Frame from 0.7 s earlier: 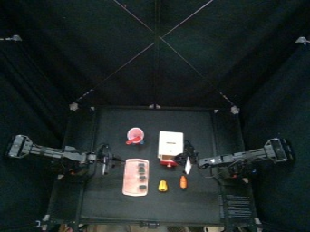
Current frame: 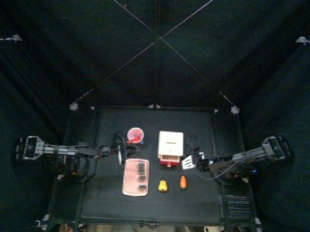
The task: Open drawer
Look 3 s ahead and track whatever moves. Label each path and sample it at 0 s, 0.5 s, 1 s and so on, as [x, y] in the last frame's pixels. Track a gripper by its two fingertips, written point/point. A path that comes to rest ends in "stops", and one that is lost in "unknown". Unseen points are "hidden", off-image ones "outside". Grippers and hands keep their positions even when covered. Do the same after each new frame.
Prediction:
robot's left gripper: [139, 146]/[140, 152] [152, 142]/[154, 148] [163, 142]/[165, 148] stops
robot's right gripper: [178, 160]/[181, 159] [170, 167]/[177, 164] [166, 171]/[175, 169] [165, 172]/[174, 170] [163, 168]/[173, 167] [164, 166]/[173, 165] [165, 165]/[172, 164]

